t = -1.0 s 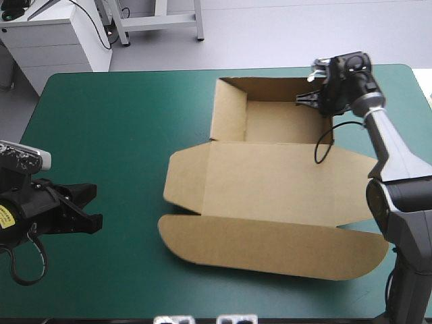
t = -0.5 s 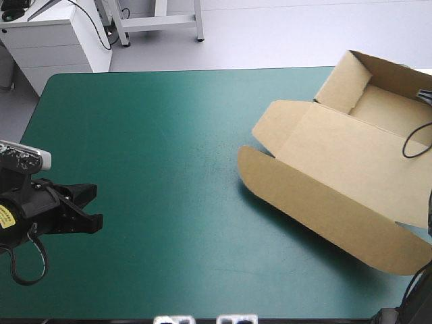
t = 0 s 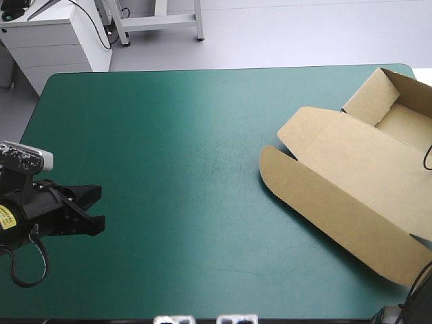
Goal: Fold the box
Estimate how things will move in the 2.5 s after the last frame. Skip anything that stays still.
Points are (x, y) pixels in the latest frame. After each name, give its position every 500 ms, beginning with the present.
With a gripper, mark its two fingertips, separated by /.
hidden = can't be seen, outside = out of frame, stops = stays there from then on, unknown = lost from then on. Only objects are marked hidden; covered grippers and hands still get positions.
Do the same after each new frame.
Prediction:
left gripper: (101, 192)/(104, 223) (105, 193)/(106, 226) (100, 200)/(104, 238) (88, 240)/(97, 286) (89, 271)/(100, 320) (93, 275)/(101, 323)
right gripper: outside outside outside (388, 178)/(365, 198) (365, 255)/(343, 282) (358, 267)/(337, 296)

